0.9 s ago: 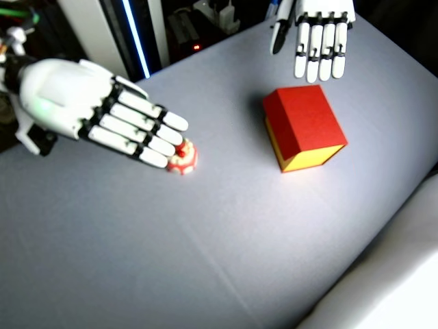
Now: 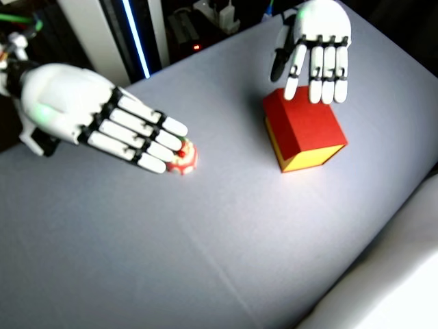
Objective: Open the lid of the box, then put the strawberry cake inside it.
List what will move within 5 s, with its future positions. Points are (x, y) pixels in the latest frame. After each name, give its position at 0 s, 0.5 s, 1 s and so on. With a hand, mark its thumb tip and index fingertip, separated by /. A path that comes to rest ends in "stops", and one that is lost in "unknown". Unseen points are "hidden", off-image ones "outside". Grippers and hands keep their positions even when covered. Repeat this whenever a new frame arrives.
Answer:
red and yellow lidded box: (303, 128) (303, 128) (303, 130) (308, 130) (323, 127) (341, 124) (337, 132) (320, 137) stops
left robot hand: (142, 105)/(185, 132) (144, 109)/(184, 135) (145, 111)/(184, 137) (145, 112)/(184, 138) (144, 114)/(182, 141) (143, 116)/(180, 143) (142, 116)/(179, 144) (156, 118)/(197, 137) (173, 134)/(210, 148) (175, 144)/(196, 156) (208, 137)/(225, 147)
right robot hand: (274, 80)/(288, 98) (278, 90)/(294, 113) (280, 93)/(307, 113) (293, 82)/(341, 96) (328, 65)/(395, 71) (361, 61)/(428, 59) (363, 64)/(426, 61) (319, 61)/(356, 71) (292, 52)/(310, 74) (290, 49)/(309, 73) (287, 49)/(305, 72)

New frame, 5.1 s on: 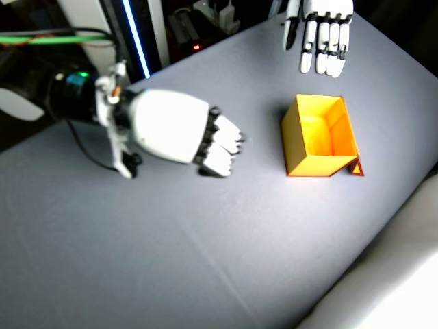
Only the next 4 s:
strawberry cake: hidden hidden hidden (324, 129) (321, 137) (327, 137) (319, 144) (315, 146) (315, 146)
left robot hand: (216, 136)/(233, 145) (274, 122)/(295, 129) (321, 112)/(345, 117) (326, 111)/(348, 119) (326, 118)/(350, 126) (330, 115)/(368, 123) (334, 101)/(382, 111) (321, 61)/(373, 64) (237, 50)/(290, 53)
right robot hand: (287, 49)/(304, 71) (280, 53)/(295, 76) (273, 57)/(288, 80) (270, 62)/(292, 85) (270, 66)/(294, 89) (266, 66)/(290, 90) (267, 65)/(291, 89) (274, 55)/(298, 80) (282, 49)/(307, 70)

